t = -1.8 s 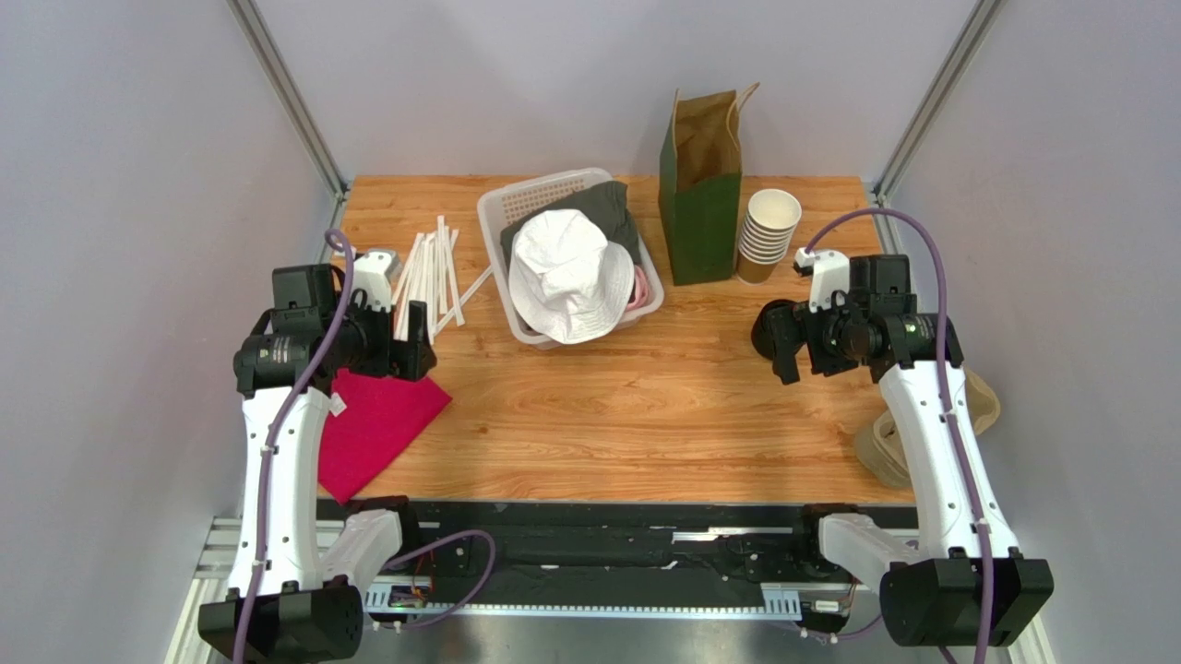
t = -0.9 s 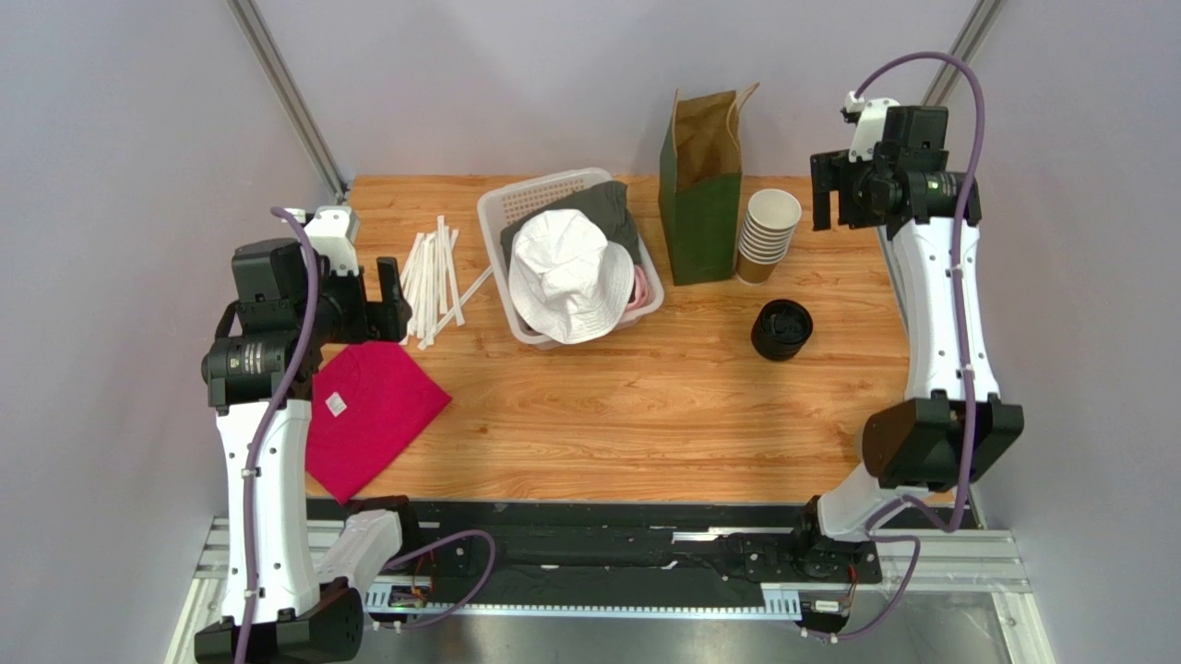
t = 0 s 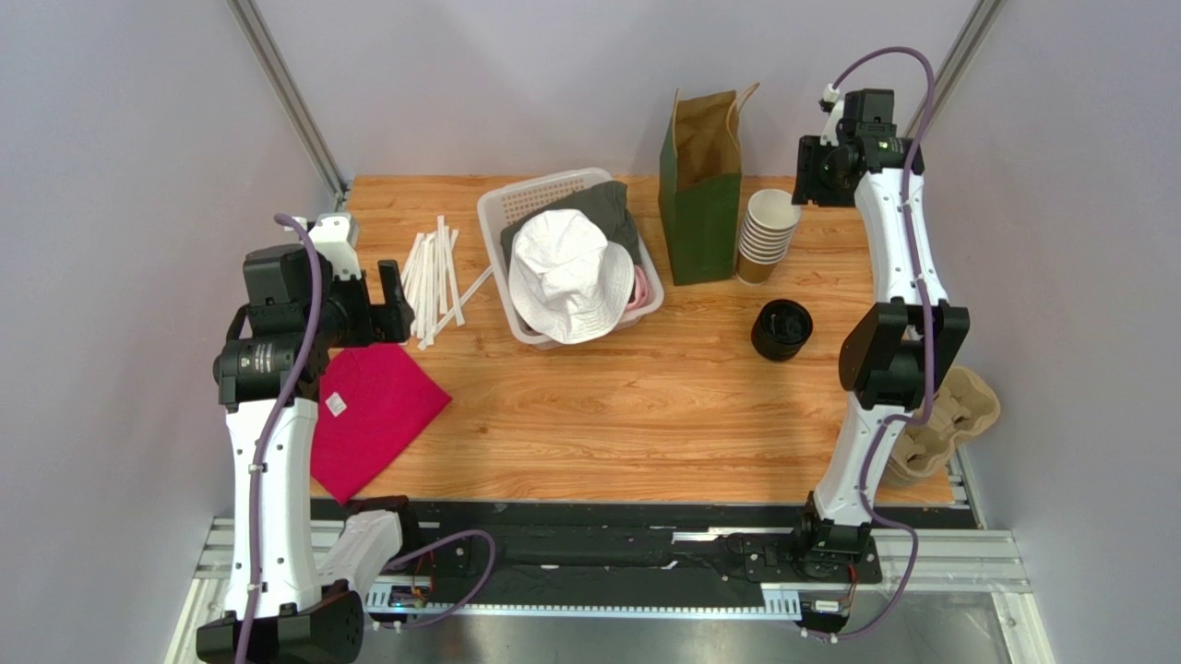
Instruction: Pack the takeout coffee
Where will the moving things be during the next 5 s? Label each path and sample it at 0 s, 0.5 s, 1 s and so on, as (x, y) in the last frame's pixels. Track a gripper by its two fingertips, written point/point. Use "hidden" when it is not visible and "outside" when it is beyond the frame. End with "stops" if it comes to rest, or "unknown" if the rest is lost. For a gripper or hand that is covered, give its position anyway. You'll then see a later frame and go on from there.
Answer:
brown paper cup: (770, 220) (770, 220) (775, 216) (781, 205) (808, 157) (711, 288) (650, 367) (613, 414) stops
robot's left gripper: (353, 315)/(410, 312) (356, 318)/(412, 314) (358, 318)/(414, 315) (358, 318)/(414, 314) (360, 316)/(415, 312) (369, 300)/(424, 303) (397, 309)/(447, 320) (398, 311)/(448, 322) (399, 313)/(449, 323) (404, 313)/(452, 323) (410, 313)/(456, 321)
robot's right gripper: (799, 201)/(824, 203) (796, 209)/(810, 211) (808, 207)/(808, 207) (814, 199)/(814, 199) (849, 155)/(849, 155) (745, 252)/(745, 252) (640, 385)/(640, 385) (625, 390)/(625, 390) (625, 400)/(640, 384) (702, 310)/(732, 289) (801, 322)/(828, 319)

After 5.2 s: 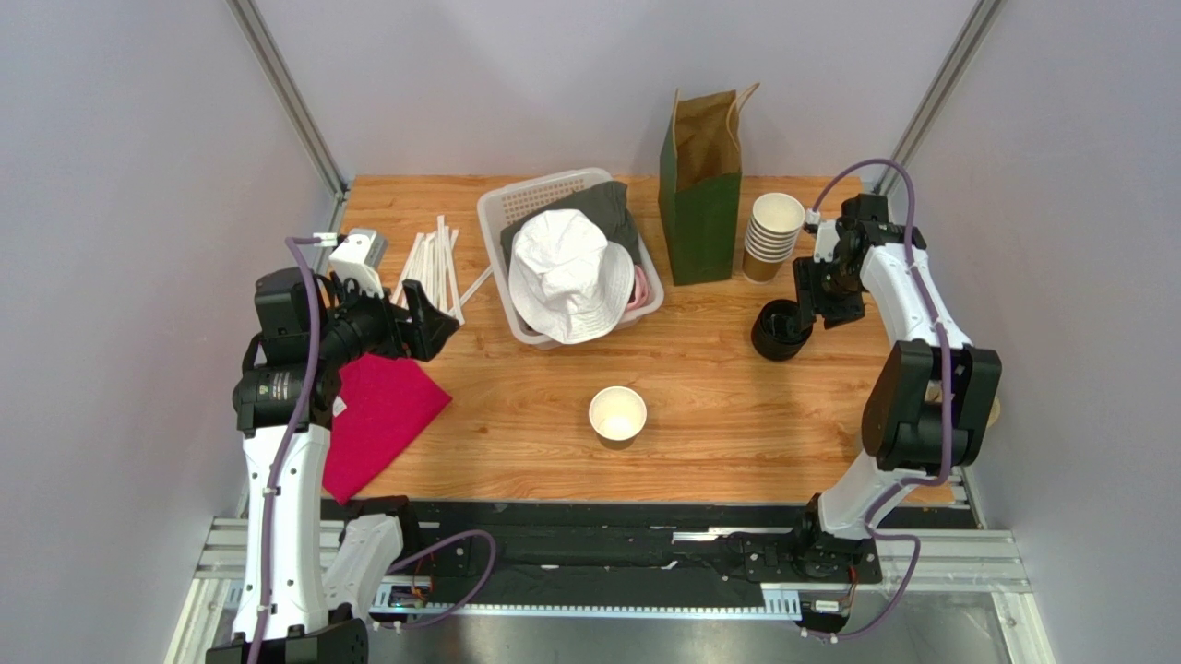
black cup lid: (782, 325) (782, 325) (786, 323) (790, 310) (776, 282) (691, 365) (659, 421) (646, 443) (641, 439) (624, 380) (637, 376)
robot's left gripper: (410, 313)/(456, 321) (409, 311)/(456, 320) (409, 310)/(455, 319) (409, 310)/(456, 319) (437, 304)/(477, 338) (543, 325)/(549, 393) (631, 364)/(616, 426) (651, 428)/(632, 465) (640, 436)/(634, 451) (616, 386)/(617, 401) (636, 372)/(637, 378)
robot's right gripper: (801, 327)/(826, 325) (803, 318)/(822, 318) (808, 321)/(814, 321) (813, 319)/(814, 319) (803, 283)/(803, 283) (696, 366)/(696, 366) (659, 415)/(660, 415) (646, 428)/(646, 428) (643, 418)/(644, 413) (684, 337)/(703, 320) (680, 375)/(693, 350)

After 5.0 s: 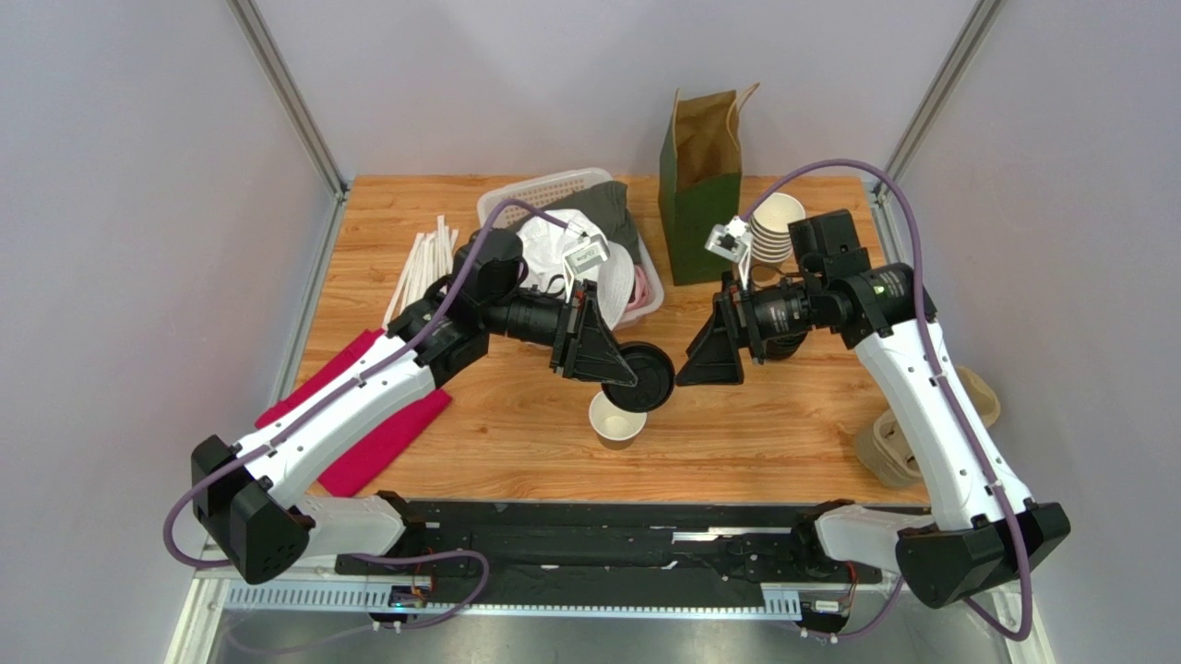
black cup lid: (638, 376) (641, 376) (638, 373) (634, 377) (633, 384) (633, 388) (633, 389) (626, 401) (617, 407) stops
robot's left gripper: (637, 372)/(637, 378) (640, 372)/(641, 378) (632, 365)/(634, 372) (580, 337)/(588, 364) (609, 350)/(612, 373) (620, 359)/(621, 375) (623, 369)/(623, 369) (619, 375)/(619, 375) (613, 386)/(613, 386) stops
robot's right gripper: (677, 379)/(687, 353) (662, 386)/(666, 368) (654, 377)/(654, 376) (643, 385)/(643, 384) (642, 387)/(642, 386) (642, 389)/(642, 389) (642, 391)/(642, 391) (642, 390)/(642, 388) (666, 369)/(684, 368) (678, 382)/(687, 382) (678, 386)/(683, 386)

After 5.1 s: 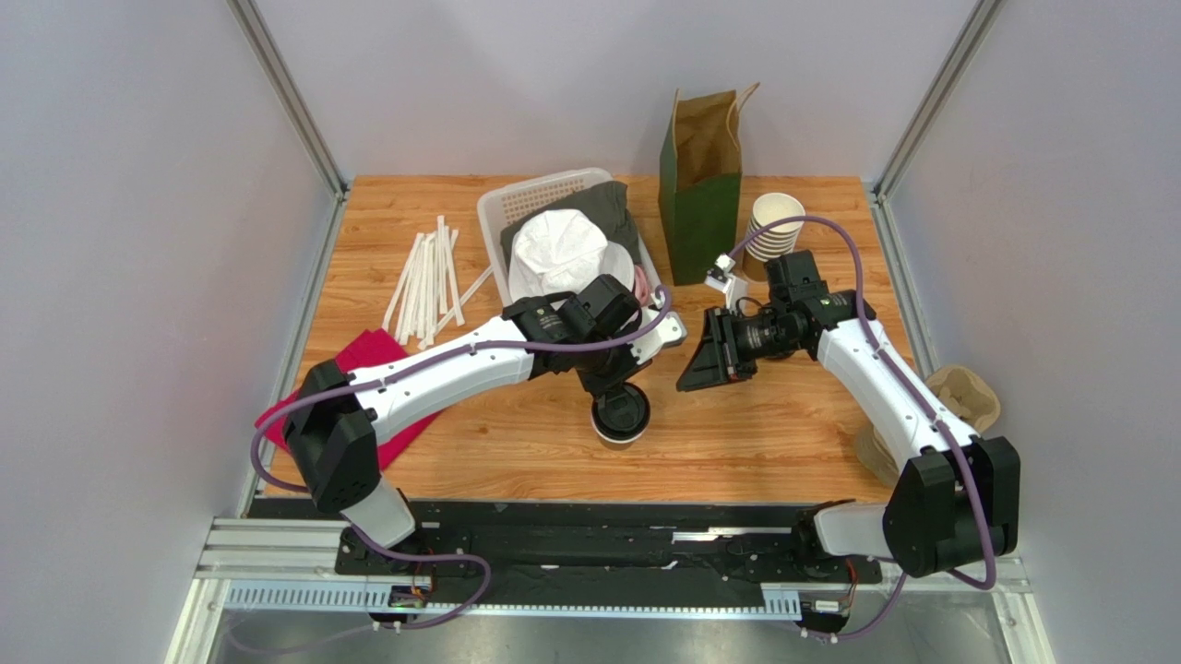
robot's left gripper: (617, 386)/(617, 386) (617, 387)/(617, 387) (614, 392)/(614, 392) (614, 391)/(614, 391) (615, 394)/(615, 394) (614, 391)/(614, 391) (606, 380)/(620, 403) (574, 350)/(602, 382) (618, 416)/(623, 416) (622, 431)/(622, 431) (622, 438)/(622, 438)
robot's right gripper: (678, 386)/(683, 386) (677, 386)/(682, 386) (676, 385)/(681, 385) (676, 385)/(681, 385) (676, 385)/(680, 385) (675, 385)/(680, 385) (674, 385)/(681, 385) (657, 389)/(662, 389) (625, 412)/(628, 413) (621, 422)/(622, 423) (620, 428)/(620, 428)

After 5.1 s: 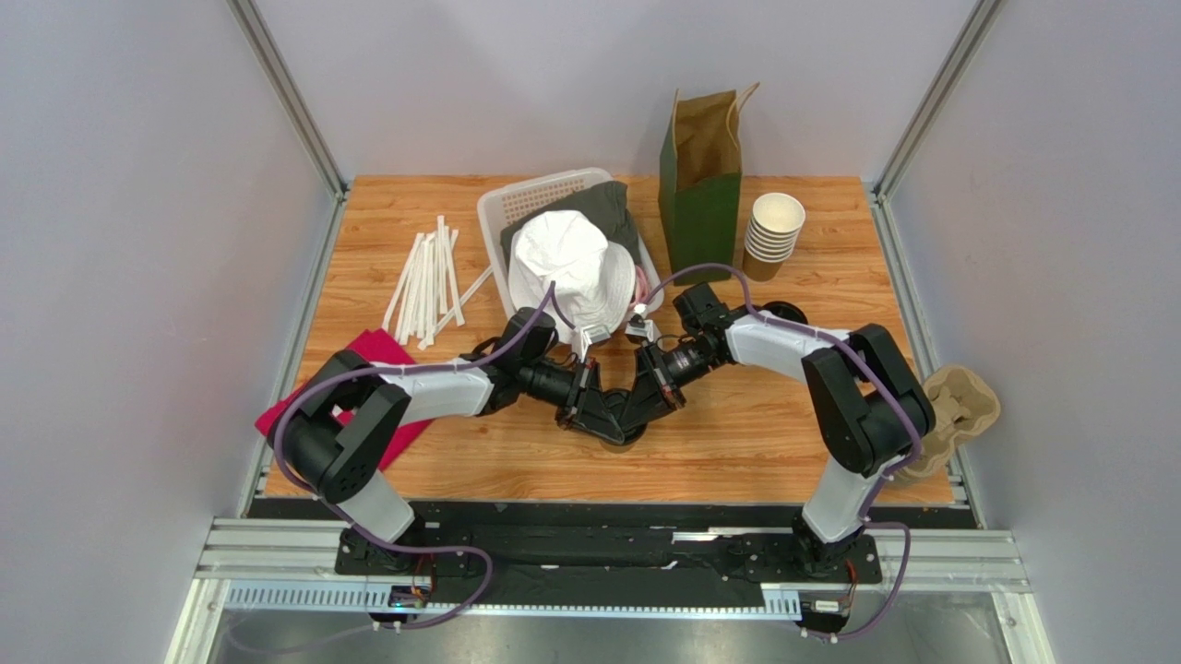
robot's left gripper: (622, 438)/(622, 438) (621, 437)/(621, 437) (619, 436)/(619, 436) (614, 401)/(614, 401) (612, 401)/(612, 401) (611, 399)/(611, 399) (590, 390)/(592, 391) (601, 395)/(603, 416) (616, 400)/(614, 425) (621, 404)/(618, 425) (626, 407)/(623, 422)
robot's right gripper: (620, 427)/(620, 427) (621, 427)/(621, 427) (624, 422)/(624, 422) (624, 420)/(624, 420) (623, 416)/(623, 416) (623, 415)/(623, 415) (618, 390)/(619, 391) (621, 382)/(623, 382) (623, 387)/(625, 388) (622, 395)/(624, 395) (621, 397)/(622, 397)

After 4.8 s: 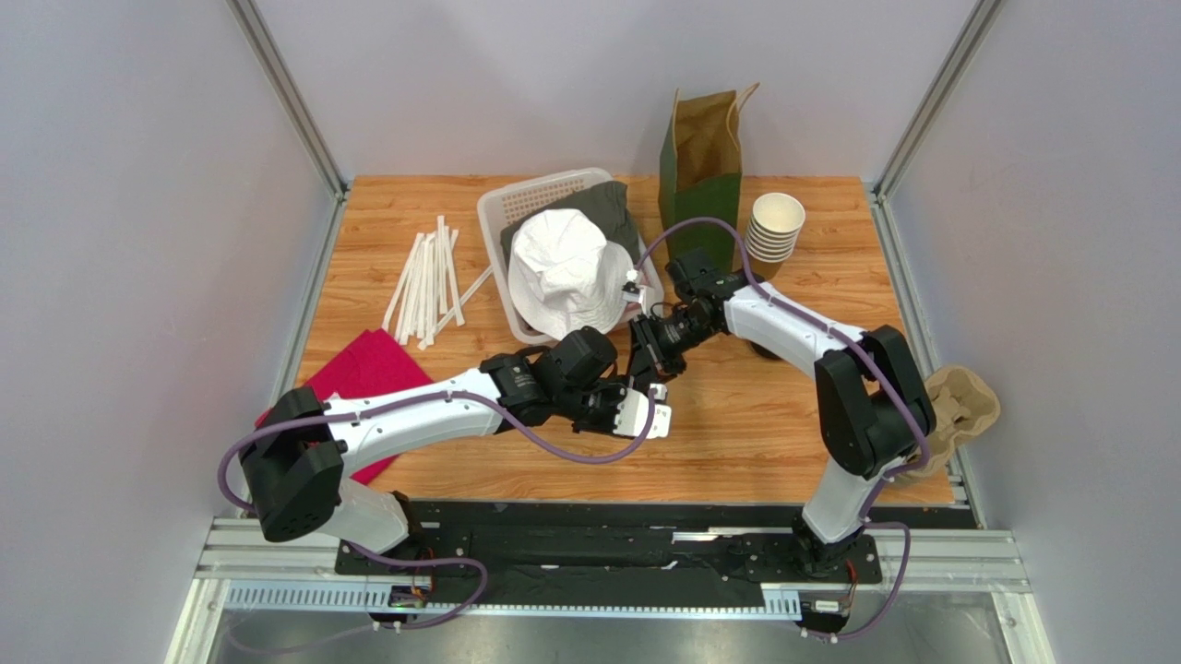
robot's left gripper: (624, 407)/(621, 423) (628, 407)/(625, 422) (639, 395)/(637, 420) (627, 394)/(630, 432) (585, 358)/(603, 379) (582, 392)/(590, 395) (582, 404)/(585, 405) (578, 411)/(581, 412) (573, 392)/(582, 394) (565, 380)/(576, 382) (560, 377)/(571, 378)
robot's right gripper: (622, 397)/(623, 397) (620, 396)/(621, 396) (612, 372)/(614, 371) (624, 353)/(629, 352) (671, 401)/(680, 403) (653, 417)/(656, 417) (642, 395)/(644, 395) (631, 369)/(633, 369) (645, 412)/(661, 413) (639, 456)/(650, 452) (628, 429)/(639, 425)

